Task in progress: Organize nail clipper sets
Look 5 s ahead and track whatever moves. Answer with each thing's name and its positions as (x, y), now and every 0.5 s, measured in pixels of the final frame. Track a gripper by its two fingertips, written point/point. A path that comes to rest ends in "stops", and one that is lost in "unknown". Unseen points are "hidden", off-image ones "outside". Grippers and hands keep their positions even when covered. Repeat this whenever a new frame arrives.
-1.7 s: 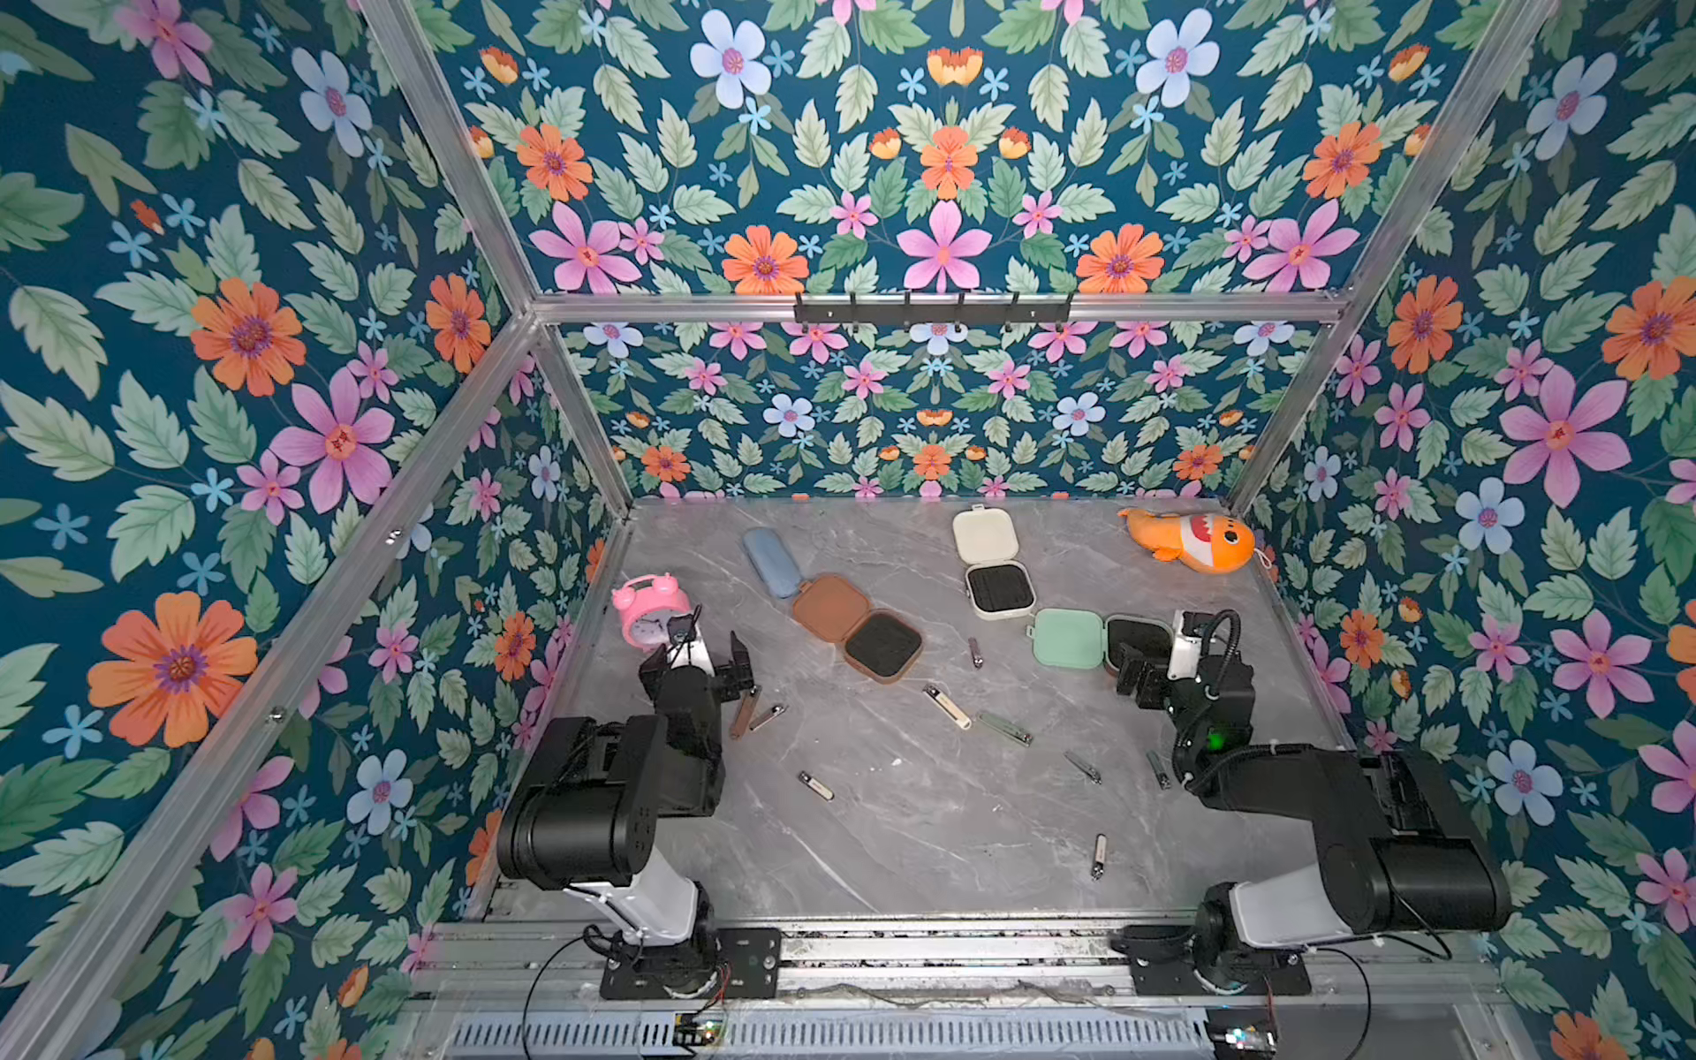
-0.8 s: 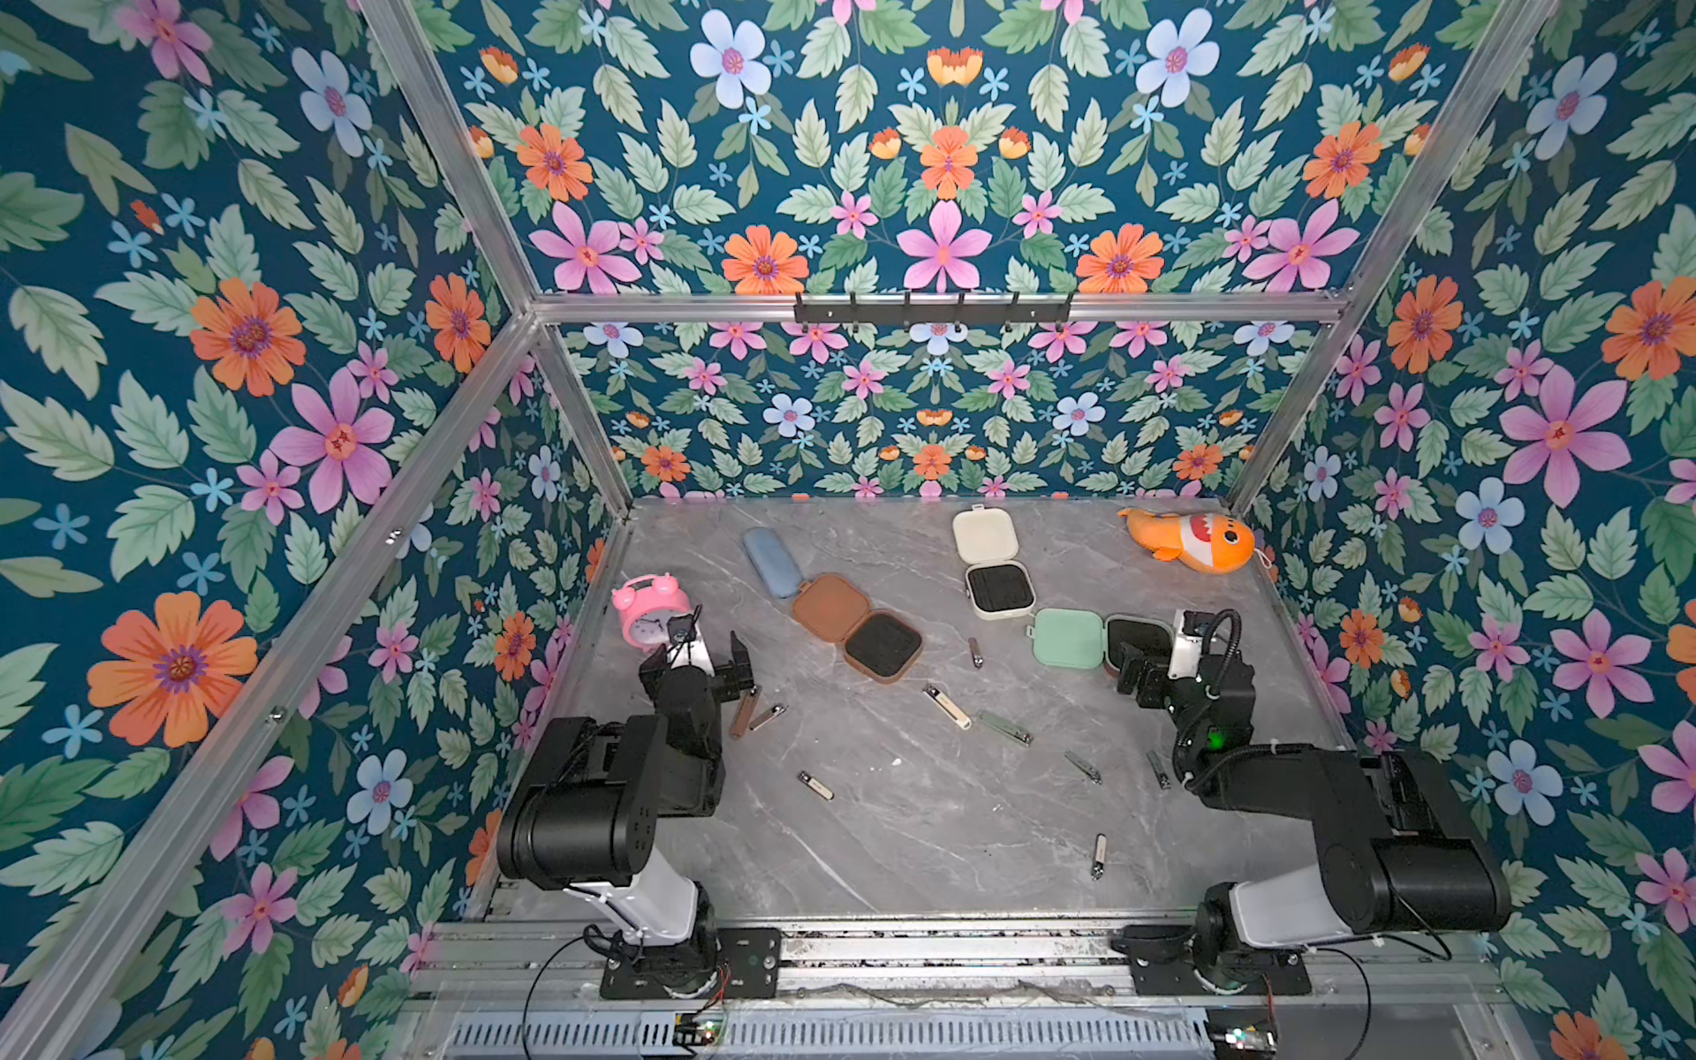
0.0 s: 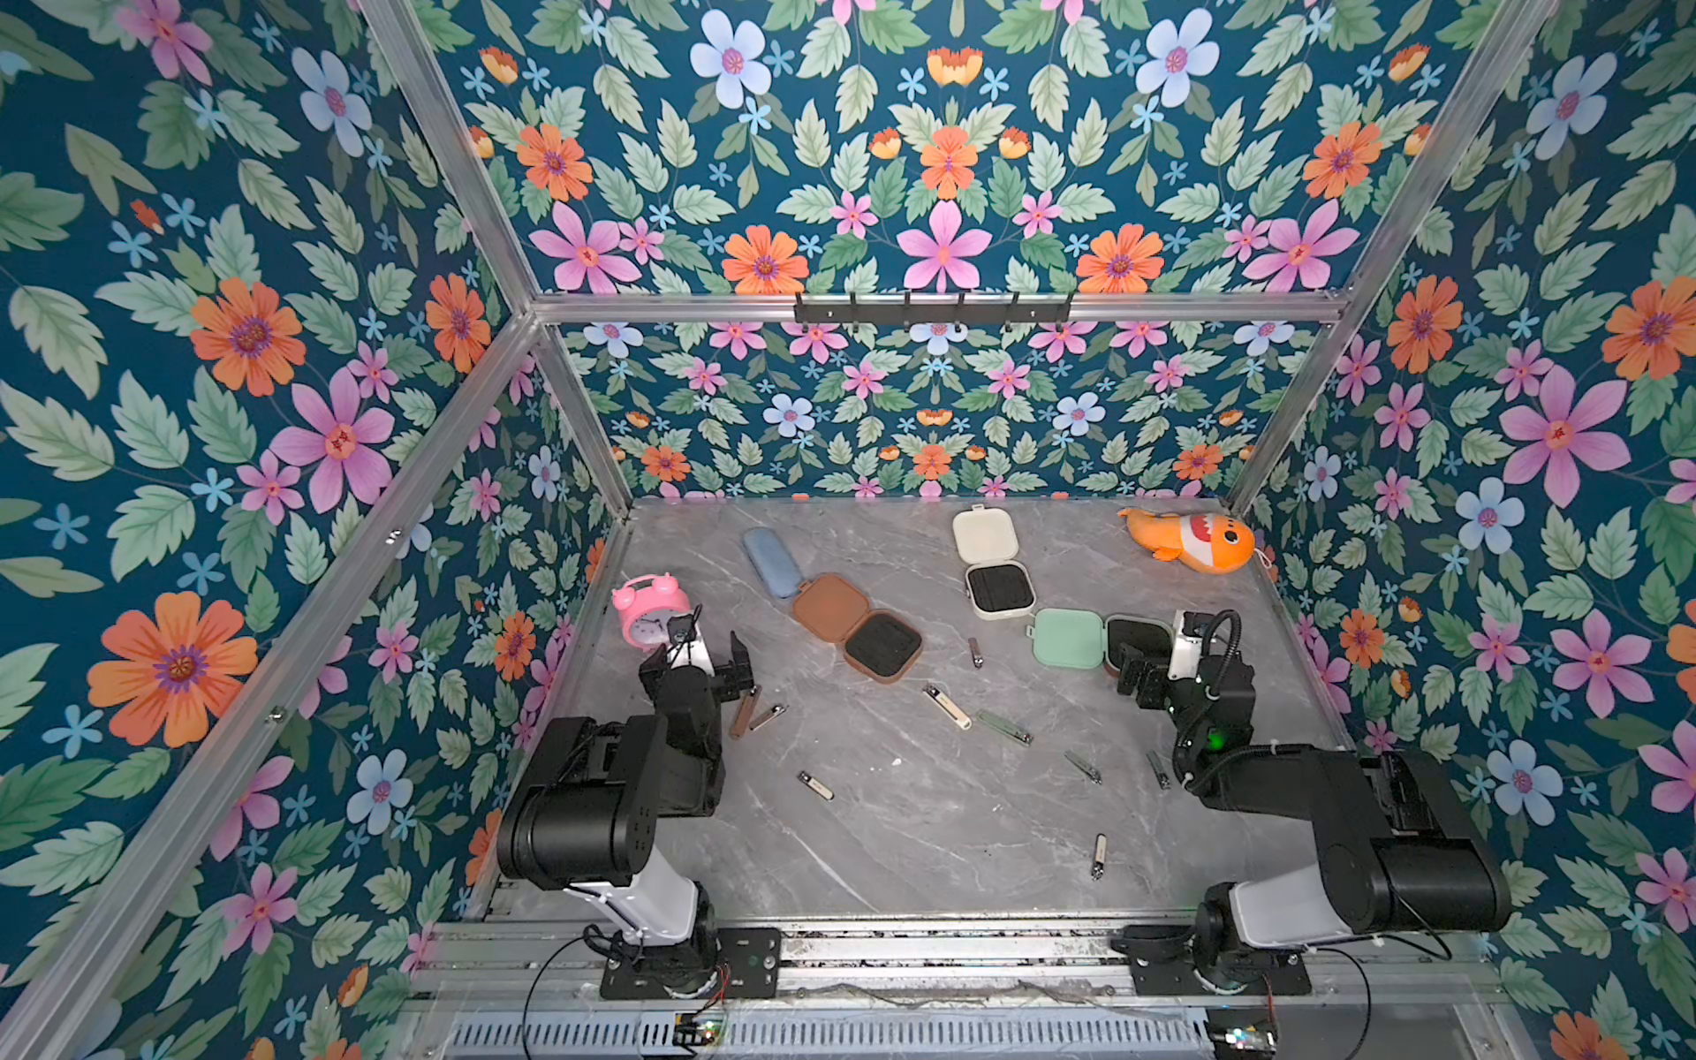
mint green clipper case: (1102, 641) (1102, 641) (1102, 641) (1102, 641) (1102, 641) (1102, 641) (1102, 641) (1105, 642) (1114, 649) (1090, 672) (963, 695)
robot's left gripper: (661, 647)/(725, 635) (632, 588)/(697, 564) (735, 632)/(767, 612) (804, 694)/(832, 677) (806, 685)/(834, 668) (814, 678)/(842, 661) (810, 678)/(839, 660) (810, 679)/(839, 660) (811, 677)/(839, 658) (800, 654)/(828, 635) (722, 658)/(753, 633)
robot's right gripper: (1123, 647)/(1185, 651) (1169, 592)/(1235, 611) (1120, 637)/(1151, 651) (1087, 641)/(1110, 649) (1109, 658)/(1139, 666) (1112, 675)/(1152, 676) (1108, 665)/(1148, 662) (1102, 668)/(1131, 664) (1101, 675)/(1109, 674) (1087, 677)/(1089, 677) (929, 721)/(931, 720)

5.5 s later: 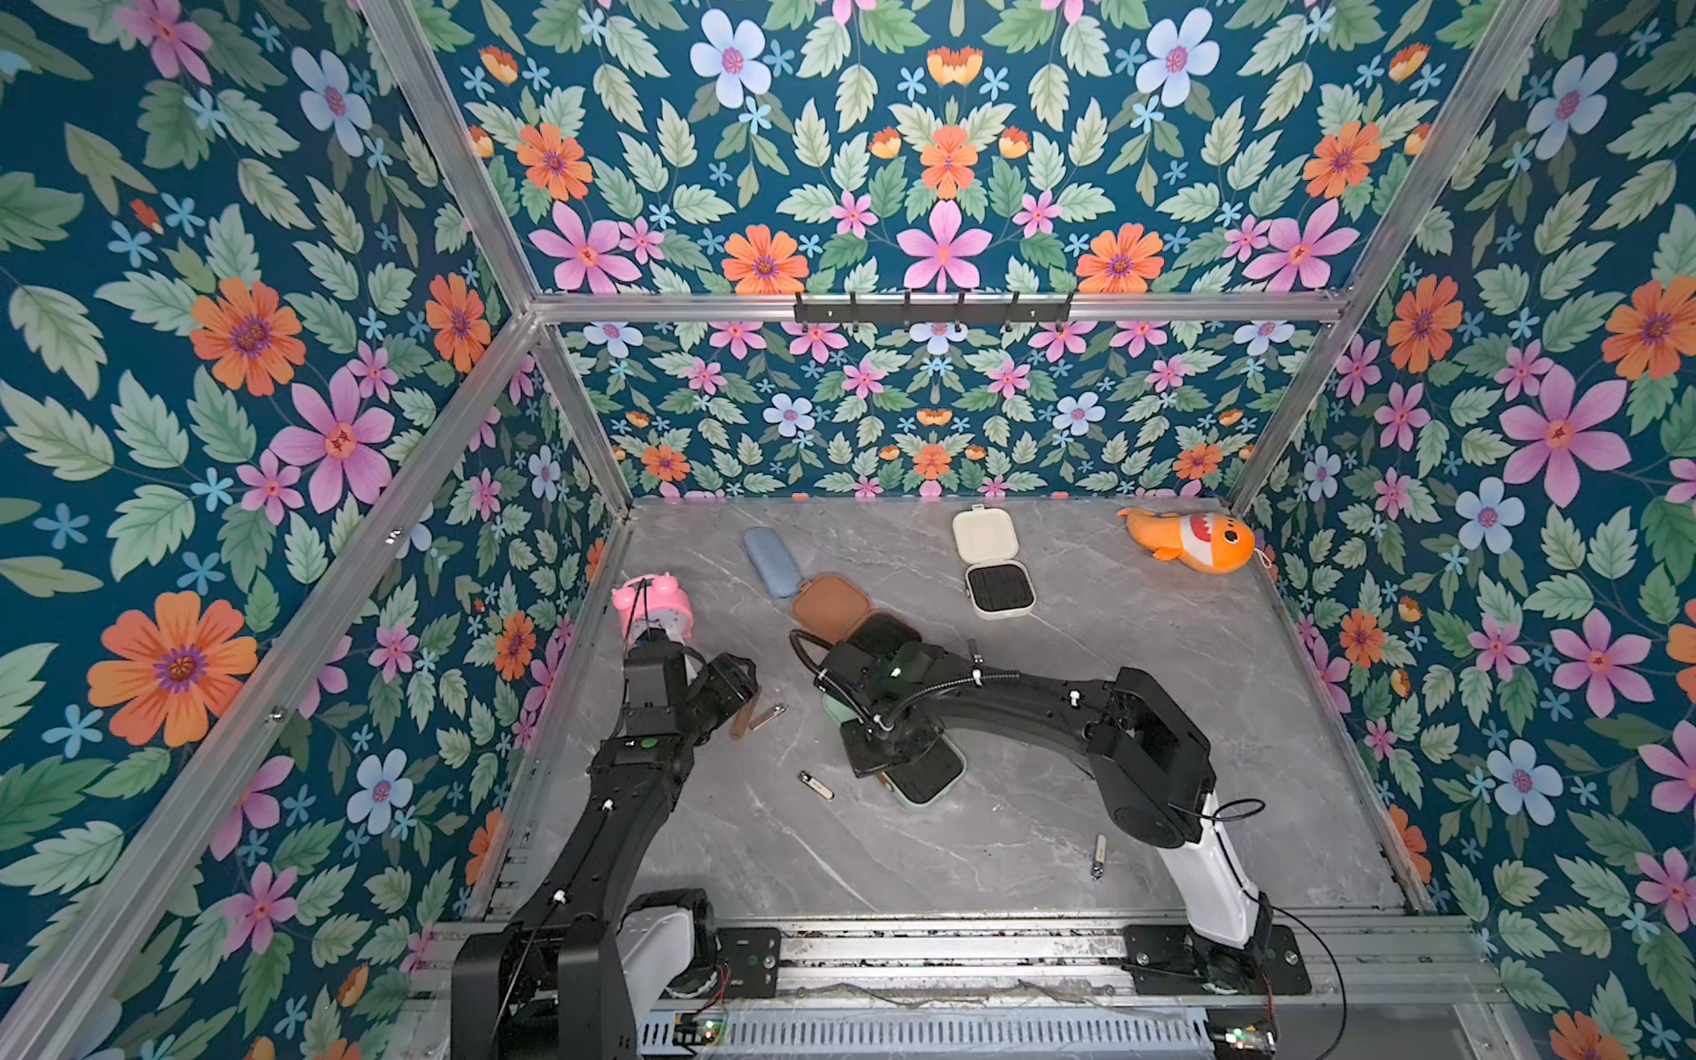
large green nail clipper: hidden hidden hidden hidden hidden (993, 698) (996, 700) (993, 705) hidden (904, 763) (899, 776)
robot's left gripper: (720, 691)/(751, 664) (726, 695)/(755, 668) (756, 684)/(786, 662) (773, 682)/(804, 660) (774, 685)/(805, 663) (775, 689)/(805, 667) (793, 713)/(826, 693) (812, 749)/(846, 730) (819, 753)/(854, 734) (822, 725)/(856, 707) (787, 717)/(821, 697)
robot's right gripper: (874, 761)/(876, 760) (856, 781)/(886, 772) (936, 765)/(984, 767) (962, 740)/(1016, 759) (965, 696)/(1017, 711) (985, 686)/(1021, 690) (987, 686)/(1000, 687) (985, 691)/(995, 691) (956, 691)/(965, 690) (909, 732)/(918, 728) (883, 756)/(893, 752)

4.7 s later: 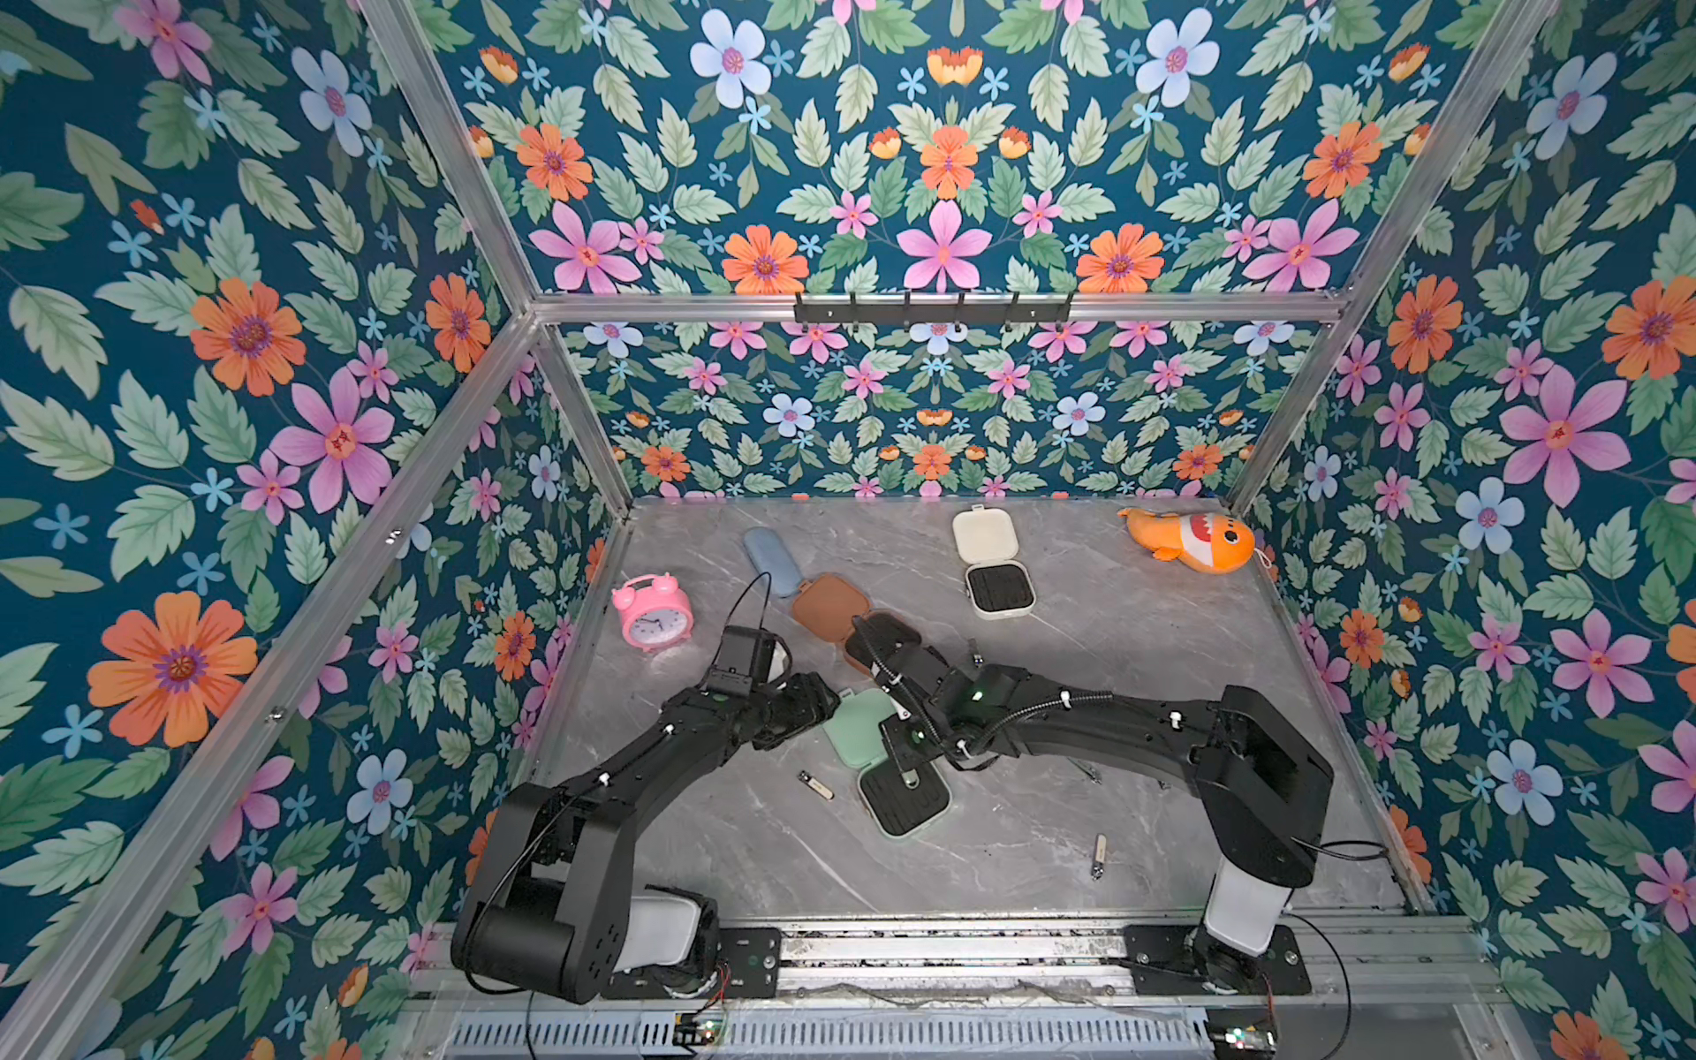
large green nail clipper: (904, 763) (896, 784) (898, 792) (901, 795) (893, 793) stops
robot's left gripper: (803, 719)/(838, 701) (784, 716)/(817, 697) (787, 718)/(820, 698) (810, 684)/(838, 663) (842, 686)/(867, 666) (842, 696)/(867, 676) (840, 693)/(866, 673) (828, 685)/(854, 666) (816, 683)/(842, 663) stops
robot's right gripper: (891, 744)/(900, 740) (885, 764)/(894, 760) (889, 776)/(898, 772) (892, 784)/(901, 779) (887, 786)/(896, 781) (880, 788)/(891, 783) (869, 778)/(900, 764) (876, 773)/(886, 768) (882, 780)/(891, 776) (983, 770)/(1030, 769) (1067, 765)/(1126, 792)

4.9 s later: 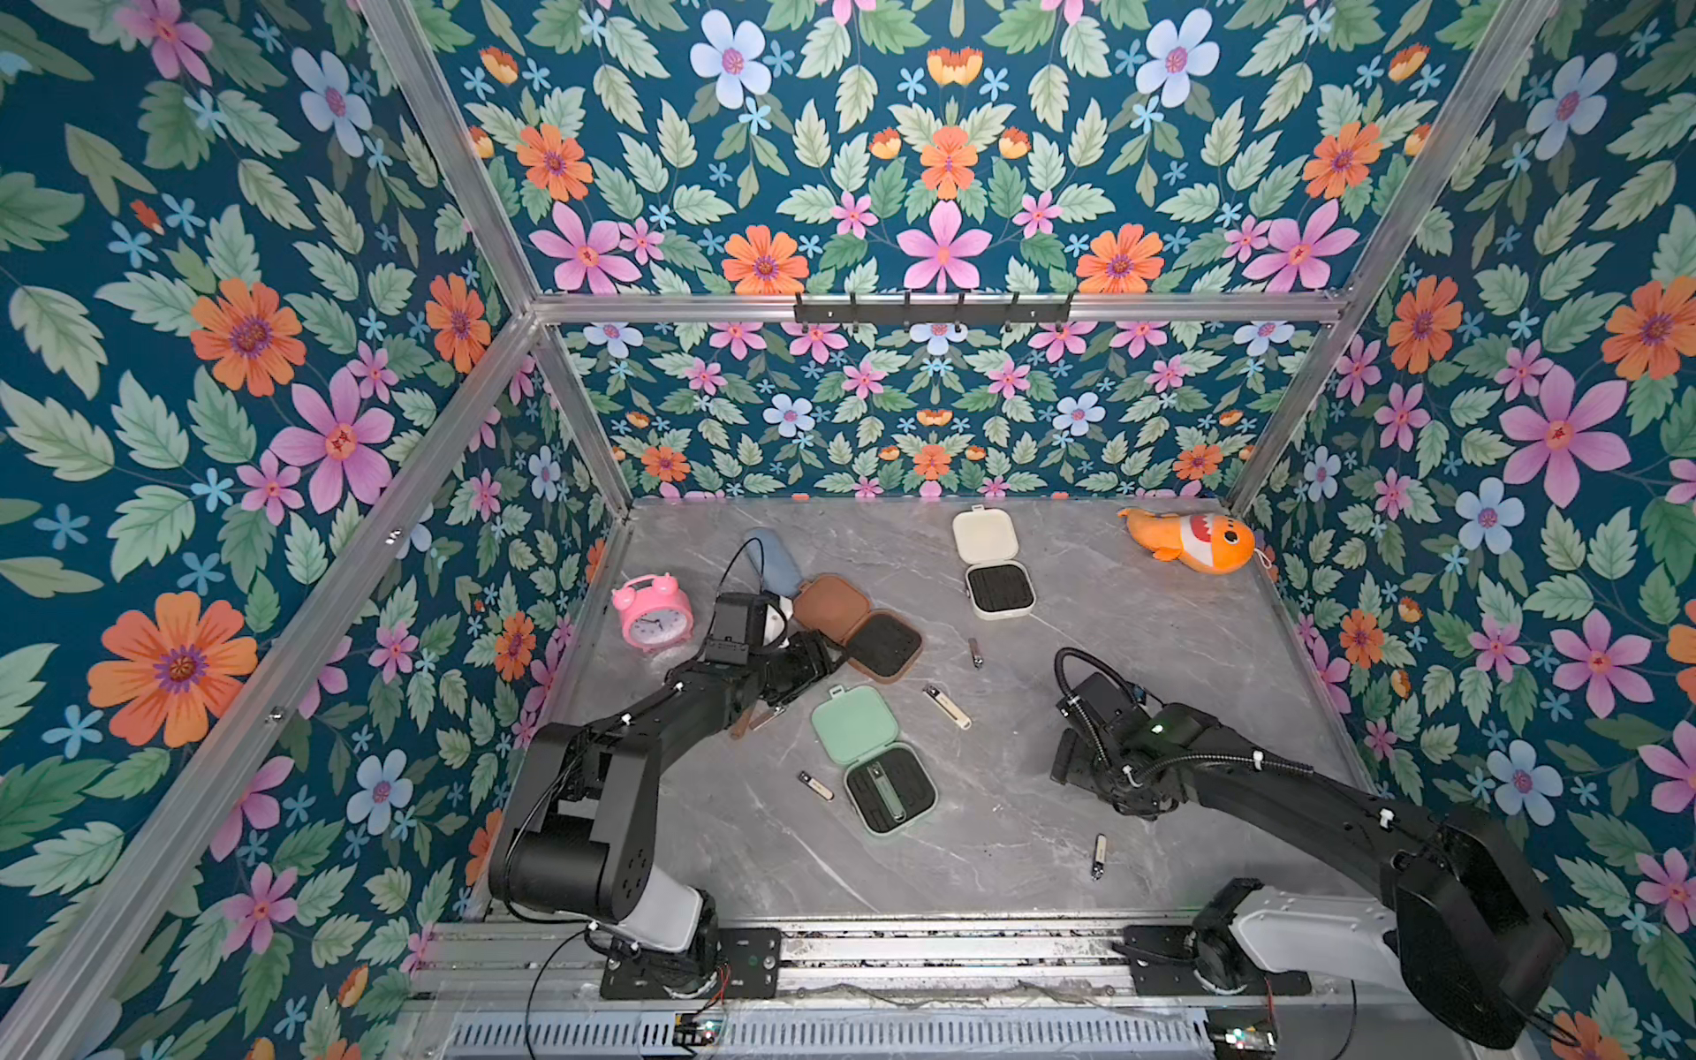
small green nail clipper: hidden hidden hidden hidden hidden (1034, 734) (1034, 734) hidden hidden (1015, 758) (1001, 751)
robot's right gripper: (1061, 770)/(1120, 794) (1044, 749)/(1103, 769) (1026, 765)/(1082, 779) (980, 753)/(1029, 765) (969, 722)/(1010, 731) (983, 720)/(1025, 720) (1001, 736)/(1028, 733) (1001, 737)/(1031, 735) (999, 755)/(1023, 753) stops

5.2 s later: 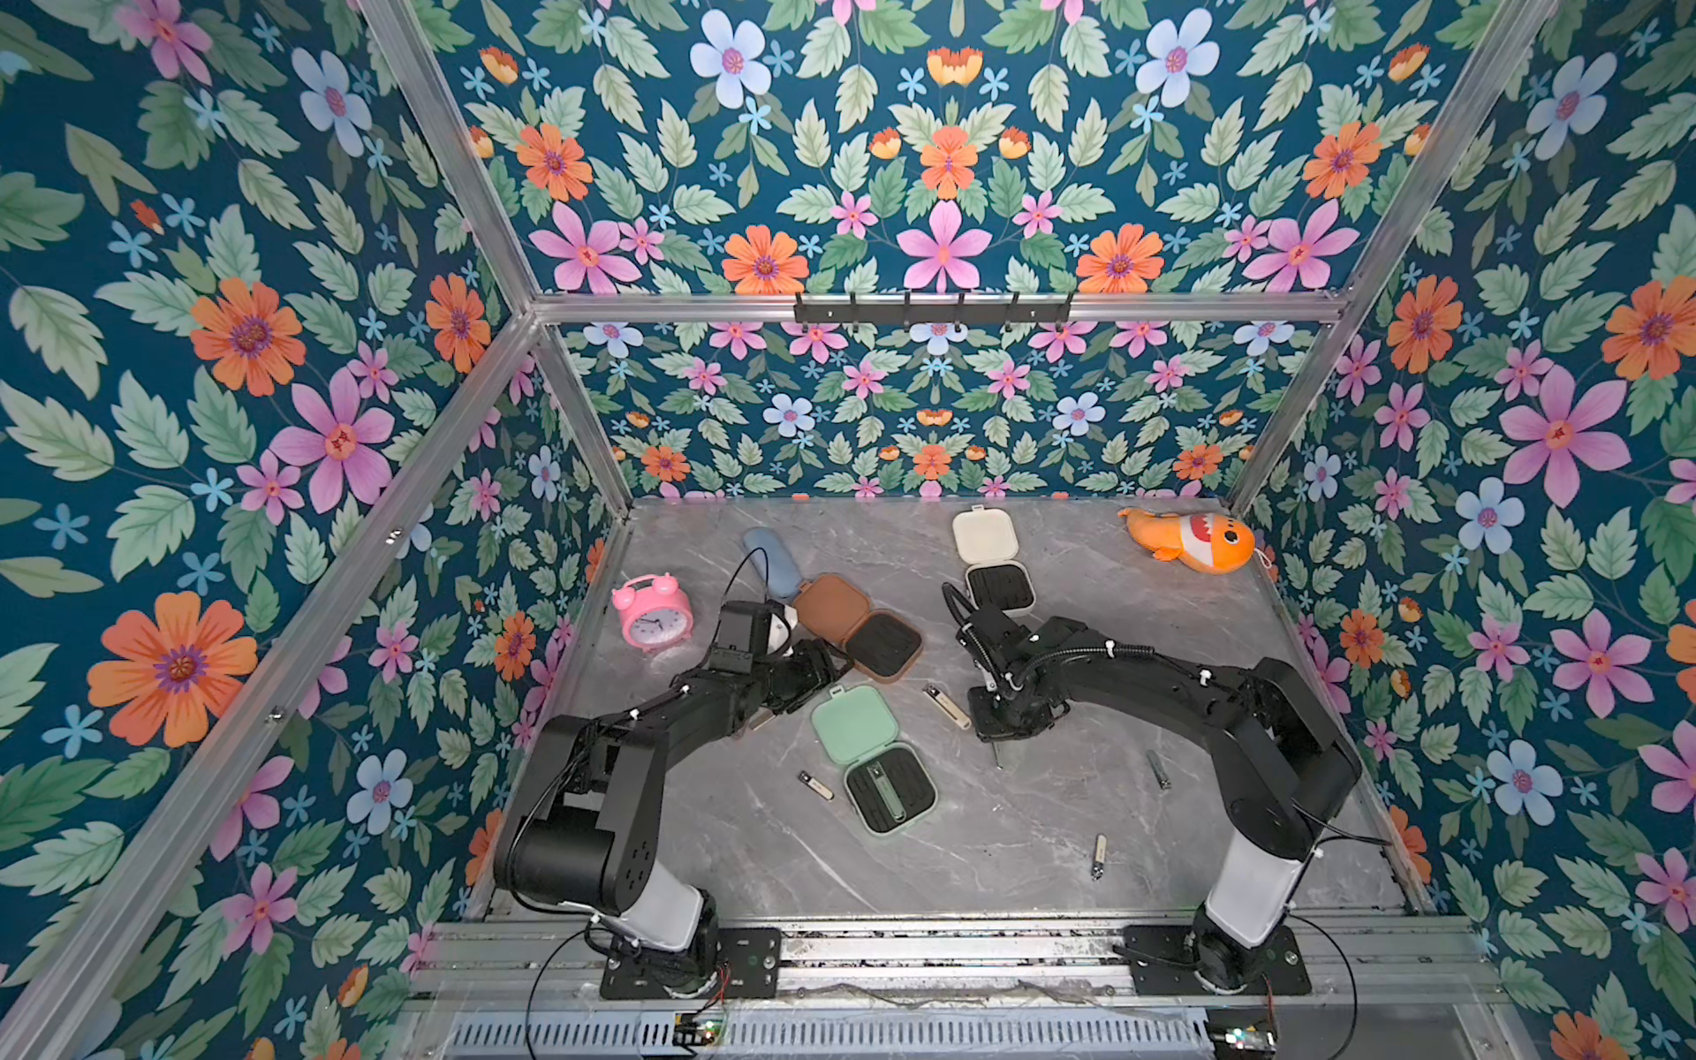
small green nail clipper: (994, 747) (920, 750) (903, 773) stops
robot's right gripper: (989, 735)/(997, 734) (907, 738)/(913, 735) (888, 759)/(894, 756) (889, 770)/(895, 767) (892, 763)/(897, 760) (890, 767)/(900, 762) (887, 757)/(907, 748) (894, 761)/(904, 756) (894, 767)/(905, 762) (935, 737)/(978, 729) (1105, 742)/(1163, 774)

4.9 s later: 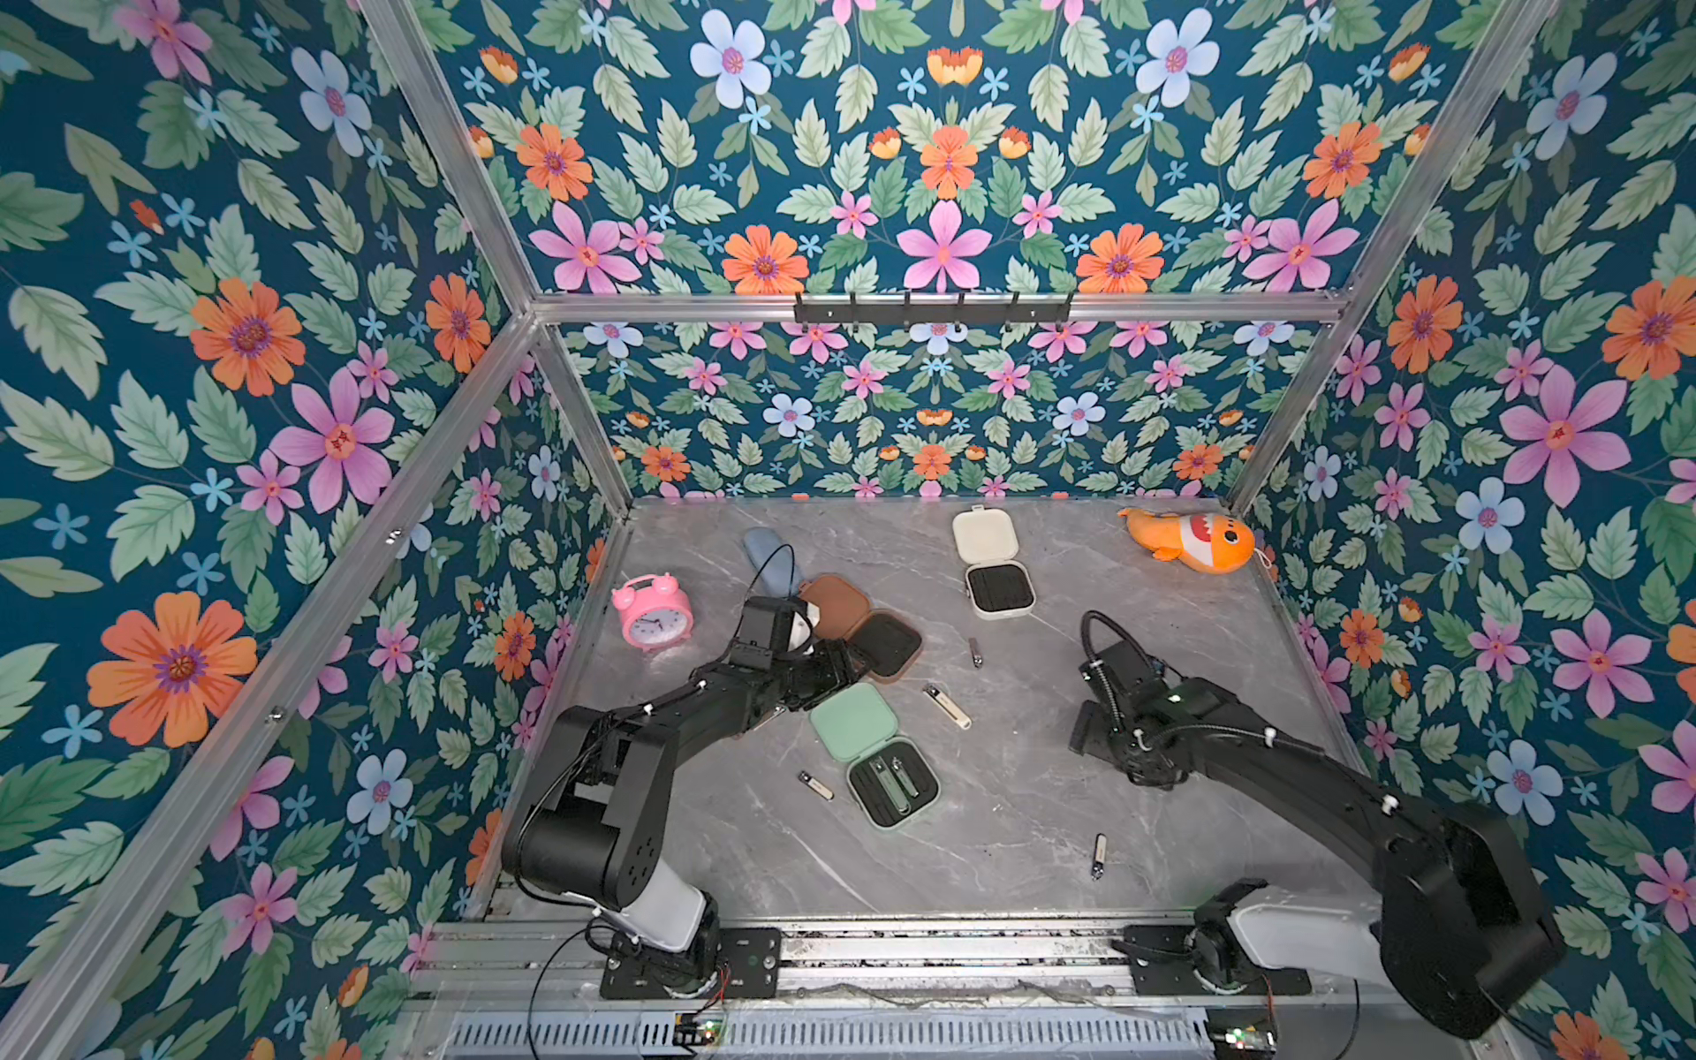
slim green nail clipper: hidden hidden hidden (1158, 768) (1132, 748) (1121, 740) (1121, 748) (1125, 756) (1135, 779) (1135, 797) (1129, 807)
robot's right gripper: (1079, 741)/(1137, 765) (1127, 754)/(1179, 795) (1115, 746)/(1166, 784) (1063, 736)/(1111, 766) (1047, 689)/(1092, 719) (1066, 696)/(1112, 726) (1055, 721)/(1104, 749) (1075, 722)/(1127, 753) (1083, 733)/(1136, 766) (1088, 749)/(1141, 783) (1090, 781)/(1125, 803)

